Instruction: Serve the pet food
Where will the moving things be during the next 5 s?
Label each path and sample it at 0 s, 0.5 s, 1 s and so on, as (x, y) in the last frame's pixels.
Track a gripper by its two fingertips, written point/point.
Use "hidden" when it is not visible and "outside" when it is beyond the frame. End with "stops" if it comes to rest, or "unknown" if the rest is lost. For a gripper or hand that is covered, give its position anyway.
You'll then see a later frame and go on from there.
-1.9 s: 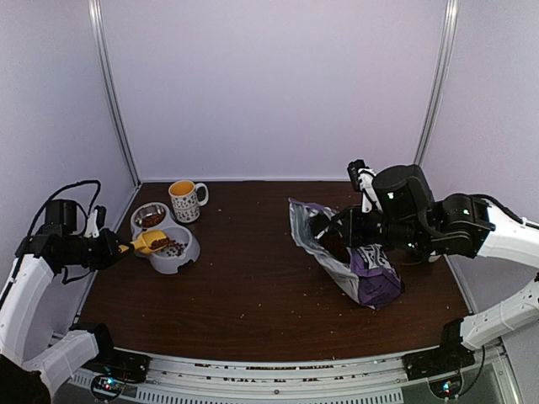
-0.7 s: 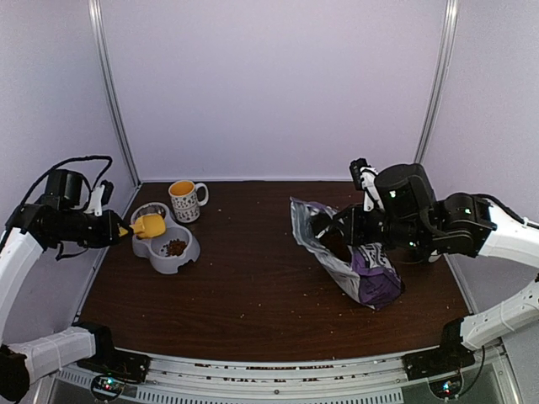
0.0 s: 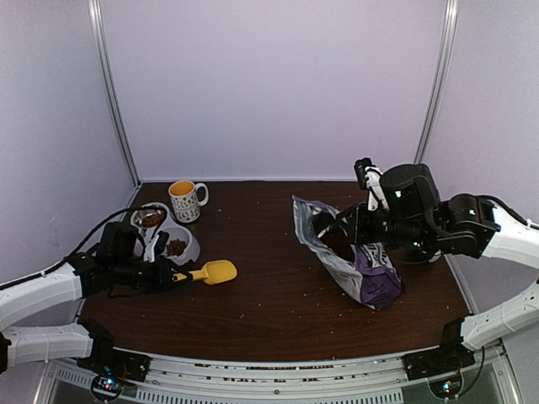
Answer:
yellow plastic scoop: (209, 273) (210, 279) (209, 290) (210, 298) stops
purple puppy food bag: (349, 254) (349, 253) (349, 253) (351, 253) (352, 254) (353, 257) (326, 265) (307, 278) (309, 284) (306, 281) (306, 280)
left gripper: (191, 275)/(190, 280) (192, 288)/(187, 290) (178, 281)/(177, 286) (217, 238)/(217, 243) (303, 228)/(302, 233) (320, 235)/(319, 241) (300, 237)/(297, 241) (307, 232)/(304, 237) (332, 225)/(327, 233) (290, 222)/(285, 230) (282, 262)/(281, 267)
right gripper: (336, 215)/(337, 220) (339, 215)/(339, 219) (339, 215)/(340, 219) (341, 215)/(342, 219) (345, 215)/(345, 219) (352, 211)/(352, 216) (358, 251)/(358, 256) (333, 295)/(334, 303) (298, 309)/(300, 315) (316, 288)/(315, 293) (351, 258)/(351, 264)

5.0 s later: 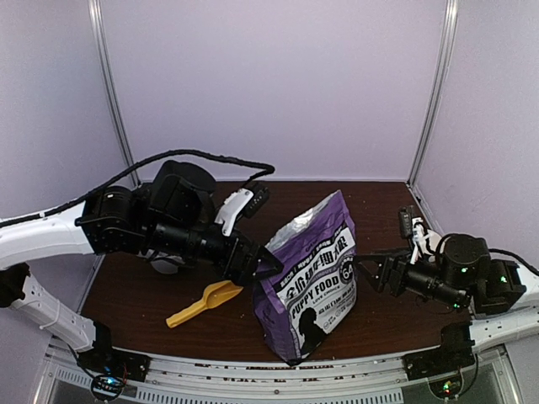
purple puppy food bag: (307, 280) (307, 280) (301, 284) (292, 291) (286, 296) (286, 297) (286, 299) (292, 297) stops
left gripper: (282, 265)/(280, 270) (276, 260)/(274, 265) (267, 261)/(264, 267) (253, 265)/(249, 271) (245, 272)/(242, 278) (244, 271)/(240, 277) (251, 267)/(247, 273) (297, 261)/(292, 269) (303, 263)/(299, 270) stops
right gripper: (354, 256)/(354, 262) (360, 247)/(360, 251) (362, 237)/(360, 246) (361, 225)/(356, 242) (346, 222)/(338, 244) (337, 228)/(332, 248) (333, 243)/(332, 249) (343, 249)/(342, 255) (345, 249)/(344, 257) (341, 244)/(339, 258) (326, 253)/(324, 258)

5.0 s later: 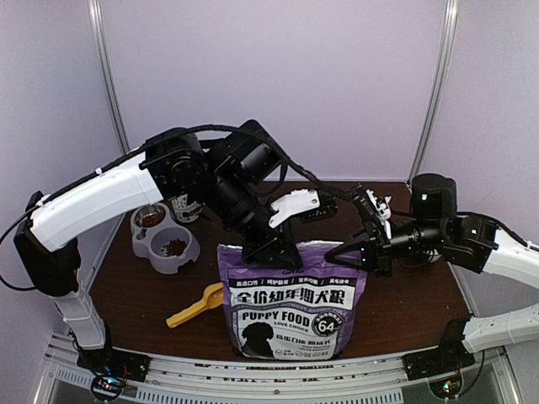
left gripper: (302, 263)/(298, 268) (319, 261)/(315, 268) (321, 259)/(316, 265) (321, 258)/(317, 263) (321, 258)/(317, 263) (324, 258)/(319, 265) (341, 256)/(336, 263) (346, 253)/(342, 259) (345, 253)/(341, 258) (339, 252)/(335, 258) (327, 250)/(323, 256)
right gripper: (326, 253)/(324, 258) (330, 254)/(328, 259) (342, 256)/(340, 262) (346, 255)/(344, 260) (351, 252)/(349, 258) (353, 252)/(351, 257) (353, 253)/(352, 258) (353, 253)/(352, 258) (347, 253)/(346, 258) (349, 251)/(348, 256) (350, 248)/(349, 254)

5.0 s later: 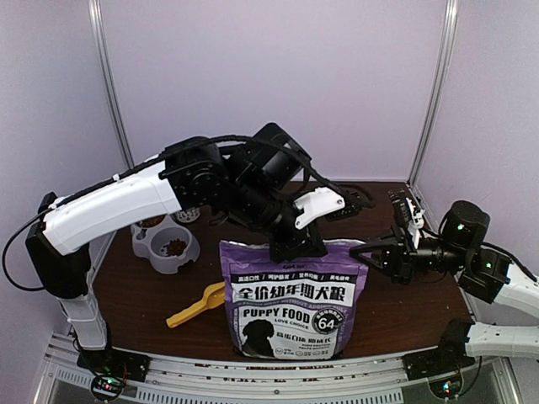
left gripper: (327, 250)/(323, 256) (309, 247)/(305, 253) (299, 246)/(295, 251) (290, 243)/(285, 249) (279, 240)/(275, 245) (268, 238)/(264, 243) (258, 234)/(254, 240) (249, 232)/(245, 238) (240, 229)/(236, 234) (238, 232)/(234, 237) (235, 235)/(232, 241)
right gripper: (350, 248)/(349, 254) (351, 247)/(350, 252) (351, 246)/(350, 251) (351, 246)/(350, 251) (351, 246)/(350, 251) (352, 246)/(352, 251) (353, 246)/(352, 251) (354, 246)/(353, 251) (355, 246)/(354, 251) (345, 225)/(338, 244) (321, 230)/(311, 250)

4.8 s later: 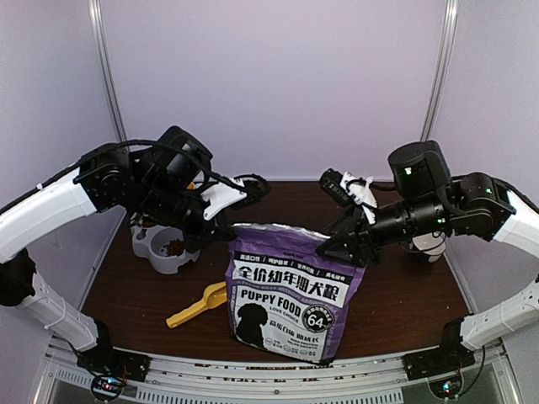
left gripper: (237, 234)/(233, 240) (232, 237)/(229, 243) (227, 240)/(224, 245) (226, 241)/(222, 246) (225, 241)/(222, 246) (226, 242)/(223, 248) (229, 243)/(225, 248) (235, 241)/(231, 247) (245, 230)/(245, 243) (239, 219)/(240, 233) (225, 208)/(225, 218)
right gripper: (327, 228)/(316, 251) (309, 234)/(302, 247) (293, 240)/(289, 245) (278, 237)/(274, 243) (257, 234)/(254, 241) (240, 233)/(237, 239) (237, 235)/(233, 241) (243, 235)/(240, 240) (246, 237)/(243, 245) (269, 240)/(266, 248) (303, 242)/(300, 249)

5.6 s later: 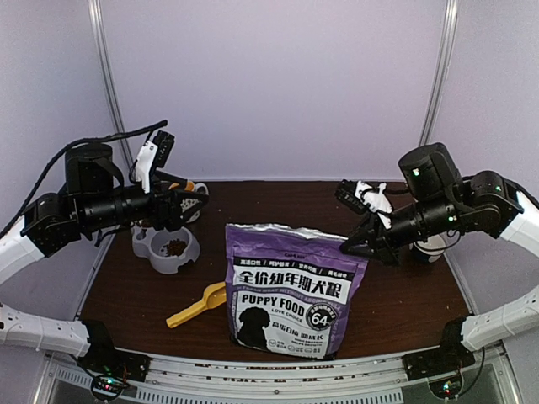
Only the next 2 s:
left gripper: (208, 196)/(207, 201) (204, 195)/(203, 201) (200, 196)/(199, 200) (188, 164)/(188, 169) (149, 151)/(149, 156)
right gripper: (342, 244)/(339, 250) (349, 248)/(346, 254) (352, 251)/(349, 256) (344, 197)/(342, 202) (355, 165)/(355, 170)

